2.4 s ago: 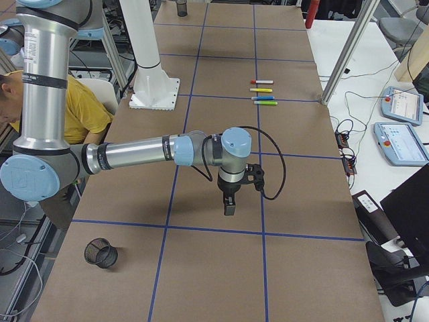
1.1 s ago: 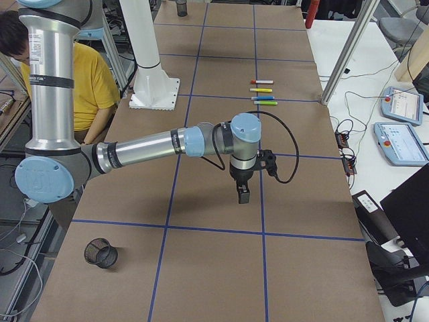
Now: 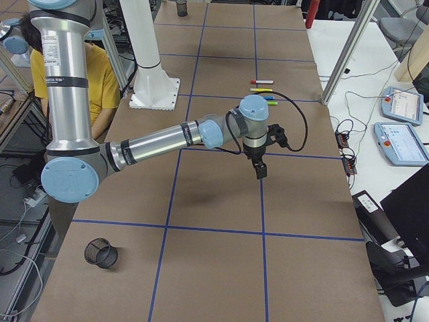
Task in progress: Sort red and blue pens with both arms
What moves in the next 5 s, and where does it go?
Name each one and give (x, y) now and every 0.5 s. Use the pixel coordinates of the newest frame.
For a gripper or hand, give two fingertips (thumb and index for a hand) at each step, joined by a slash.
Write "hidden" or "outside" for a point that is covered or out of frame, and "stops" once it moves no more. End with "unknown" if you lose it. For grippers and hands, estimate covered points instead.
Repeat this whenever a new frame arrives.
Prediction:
left gripper: outside outside (252, 33)/(252, 29) (253, 50)/(253, 46) (255, 67)/(255, 63) (255, 76)/(255, 72) (254, 80)/(254, 76) (253, 83)/(253, 79) stops
right gripper: (262, 178)/(260, 168) (264, 165)/(262, 156) (265, 152)/(264, 143) (264, 149)/(263, 141) stops
hand on the right: outside outside (76, 153)/(77, 165) (75, 147)/(77, 159) (73, 140)/(77, 154) stops

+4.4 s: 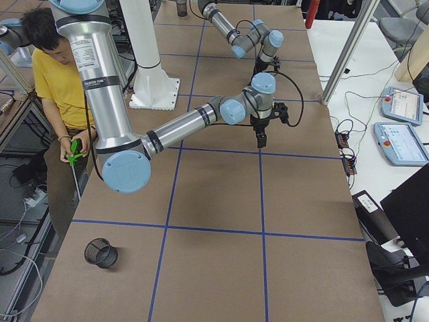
white marker with red cap: hidden hidden hidden hidden hidden hidden (249, 49) (236, 26) (226, 7) hidden hidden
left gripper: (252, 83)/(252, 80) (252, 83)/(252, 80) (252, 83)/(252, 80) (252, 82)/(252, 80) (249, 76)/(250, 74) (243, 61)/(244, 59) (238, 49)/(239, 47) (226, 23)/(228, 21) (217, 2)/(219, 1) outside outside

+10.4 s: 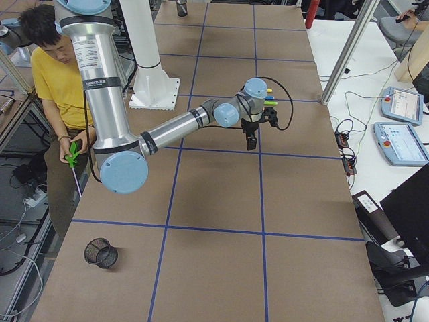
right gripper: (251, 150)/(251, 141) (251, 149)/(251, 140) (252, 148)/(252, 139) (253, 137)/(253, 129) (255, 118)/(254, 111) (256, 109)/(256, 102) (258, 100)/(258, 94) (259, 92)/(259, 86) (258, 95)/(258, 89) (256, 98)/(256, 93) (254, 100)/(254, 95)
hand on the left: (70, 156)/(68, 163) (67, 151)/(64, 159) (66, 147)/(63, 154) (66, 146)/(64, 153) (66, 148)/(65, 155) (67, 150)/(66, 157) stops
hand on the right: (71, 141)/(79, 152) (69, 136)/(77, 153) (68, 132)/(73, 149) (68, 131)/(72, 148) (70, 132)/(74, 149) (71, 134)/(75, 150) (72, 136)/(76, 152) stops

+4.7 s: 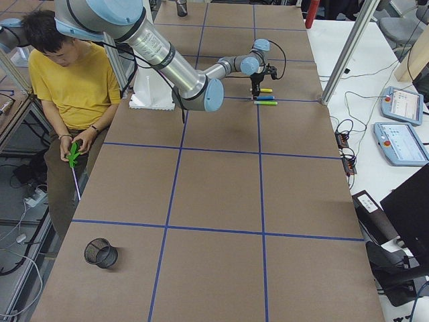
blue marker pen: (263, 98) (263, 98) (263, 98) (263, 96) (263, 95) (262, 94) (261, 92) (250, 103) (224, 136) (198, 169) (162, 197)
right gripper: (255, 99)/(255, 94) (254, 100)/(254, 95) (253, 100)/(253, 97) (253, 98)/(253, 96) (253, 97)/(253, 94) (251, 96)/(251, 93) (249, 95)/(249, 93) (238, 107)/(237, 104) (210, 142)/(209, 138) (183, 176)/(181, 173) (146, 203)/(143, 199)

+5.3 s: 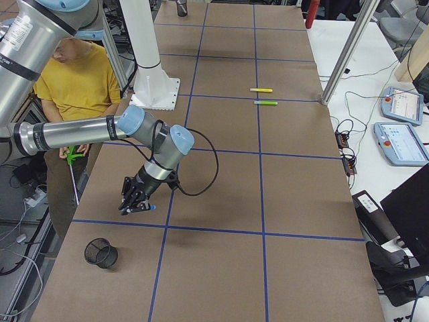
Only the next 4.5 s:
blue marker pen: (140, 209) (109, 230) (89, 244) (89, 247) (91, 248) (94, 249) stops
right gripper: (123, 214)/(120, 209) (88, 234)/(86, 228) (64, 248)/(63, 242) (64, 252)/(63, 243) (65, 255)/(64, 241) (65, 258)/(64, 238) (73, 259)/(70, 234) (85, 258)/(80, 229) (129, 248)/(121, 222) (155, 241)/(144, 217)
hand on the left: (68, 152)/(66, 158) (68, 153)/(66, 160) (68, 154)/(66, 160) outside outside (70, 144)/(68, 153) (71, 144)/(68, 152) (72, 144)/(69, 152) outside outside
hand on the right: (72, 138)/(78, 151) (72, 137)/(78, 151) (72, 137)/(79, 149) (72, 138)/(81, 145) (72, 138)/(82, 146) (72, 138)/(82, 147) (74, 135)/(82, 144) (77, 130)/(80, 138) (67, 115)/(64, 122) (62, 106)/(56, 113)

